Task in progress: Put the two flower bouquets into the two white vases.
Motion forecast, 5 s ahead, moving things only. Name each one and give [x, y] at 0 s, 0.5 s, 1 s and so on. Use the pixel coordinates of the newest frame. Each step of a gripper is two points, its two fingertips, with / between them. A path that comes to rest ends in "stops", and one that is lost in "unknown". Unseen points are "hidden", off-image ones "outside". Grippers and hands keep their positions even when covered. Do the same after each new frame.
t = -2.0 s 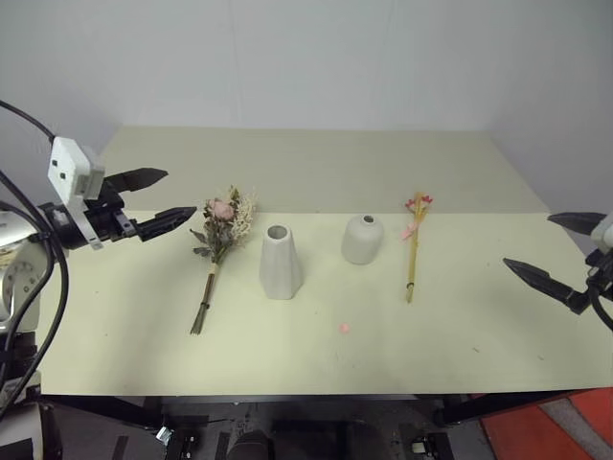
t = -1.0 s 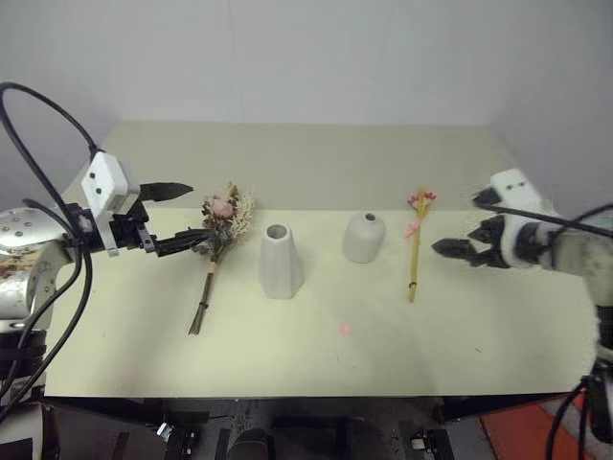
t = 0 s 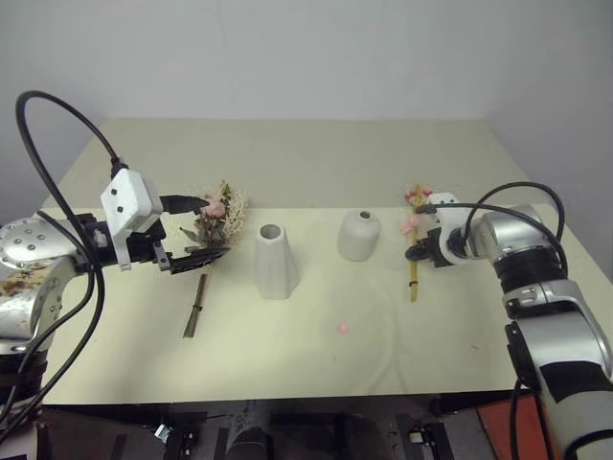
yellow wheat bouquet with pink flowers: [414, 240] [411, 226] [445, 55] [404, 77] [401, 81] [398, 82] [398, 86] [399, 89] [397, 92] [392, 101] [391, 103]
left gripper: [210, 203]/[231, 249] [209, 201]/[230, 246] [209, 195]/[231, 241] [208, 195]/[229, 242] [206, 195]/[227, 242] [202, 196]/[222, 243] [202, 192]/[223, 240] stops
right gripper: [419, 243]/[405, 254] [416, 233]/[410, 237] [435, 90]/[428, 92] [387, 124]/[381, 124] [382, 134]/[376, 135] [379, 136]/[373, 137] [379, 142]/[373, 143] [381, 147]/[375, 147] [378, 149]/[373, 149] [374, 162]/[368, 162] [374, 164]/[368, 164]

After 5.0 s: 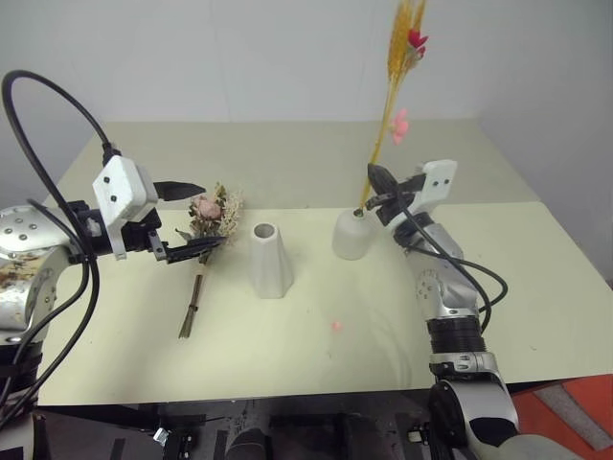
yellow wheat bouquet with pink flowers: [391, 103] [386, 114] [390, 131] [390, 142] [392, 143] [403, 146] stops
pink rose and dried flower bouquet: [208, 247] [208, 247] [208, 247] [208, 247] [210, 247] [219, 244] [216, 244] [201, 114] [224, 54] [265, 70] [278, 86]
left gripper: [206, 190]/[227, 238] [206, 189]/[227, 238] [204, 187]/[226, 235] [167, 189]/[198, 224] [148, 242]/[184, 261] [187, 254]/[216, 272] [215, 258]/[223, 264] [210, 143]/[216, 147] [240, 78]/[245, 81] [279, 99]/[284, 103] [291, 128]/[294, 131]
right gripper: [374, 164]/[368, 164] [372, 172]/[366, 172] [382, 184]/[358, 188] [404, 197]/[368, 206] [421, 201]/[388, 224] [422, 237]/[398, 277] [432, 239]/[401, 274] [451, 235]/[418, 272] [465, 239]/[429, 276] [475, 243]/[435, 279] [476, 244]/[436, 280]

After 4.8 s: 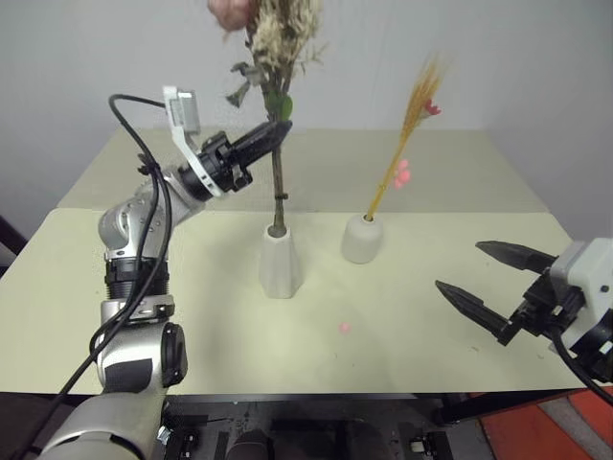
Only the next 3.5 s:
pink rose and dried flower bouquet: [274, 81] [284, 92] [286, 102] [289, 113] [293, 123] [275, 148] [262, 166] [263, 166]
left gripper: [288, 120]/[292, 123] [294, 141]/[298, 143] [294, 153]/[299, 157] [293, 165]/[298, 170] [288, 172]/[300, 181] [253, 193]/[271, 219] [208, 215]/[221, 257] [167, 210]/[183, 260]
right gripper: [475, 244]/[435, 281] [478, 243]/[437, 279] [475, 243]/[434, 280] [473, 243]/[432, 280] [472, 243]/[431, 280] [471, 245]/[430, 281] [481, 247]/[443, 283] [531, 250]/[494, 286]

